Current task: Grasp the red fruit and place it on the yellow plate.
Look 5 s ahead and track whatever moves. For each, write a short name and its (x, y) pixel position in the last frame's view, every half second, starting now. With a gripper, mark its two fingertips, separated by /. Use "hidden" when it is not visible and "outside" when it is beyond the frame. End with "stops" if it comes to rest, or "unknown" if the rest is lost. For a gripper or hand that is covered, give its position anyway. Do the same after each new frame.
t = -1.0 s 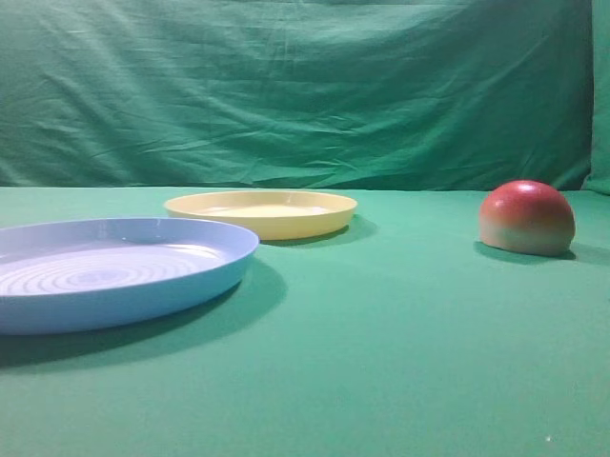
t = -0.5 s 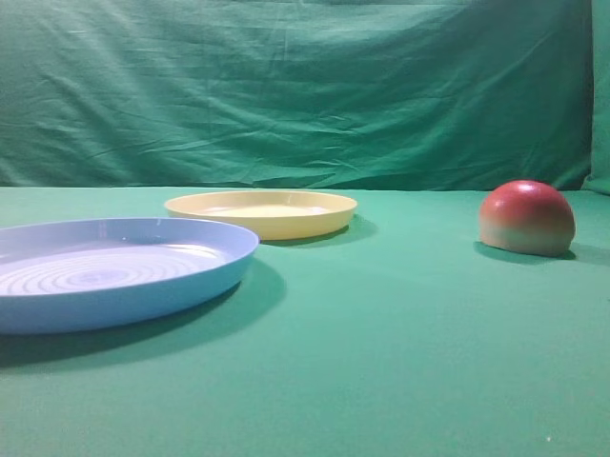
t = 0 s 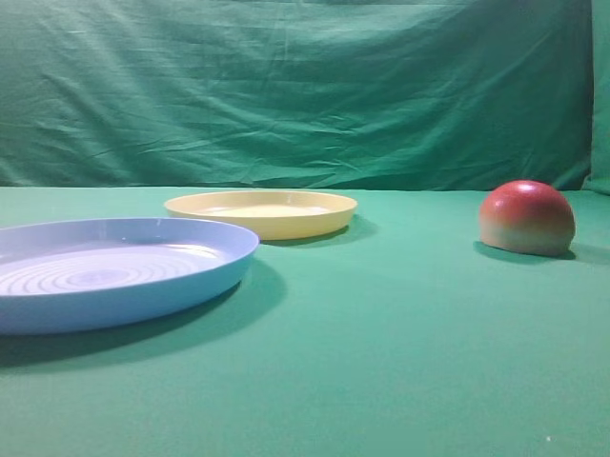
red fruit: (527, 218) (527, 218) (527, 218) (527, 218) (527, 218) (527, 218) (527, 218) (525, 218) (475, 206) (363, 178) (293, 166)
black robot gripper: outside outside outside outside outside outside (545, 124)/(599, 119) (481, 204)/(573, 194) (438, 229)/(510, 215) (330, 197)/(390, 185) (265, 178)/(318, 168)

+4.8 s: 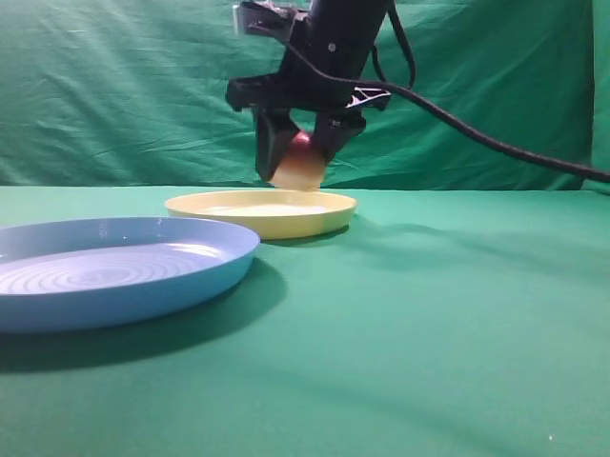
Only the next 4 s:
red fruit: (295, 161) (289, 172) (283, 184) (278, 193) stops

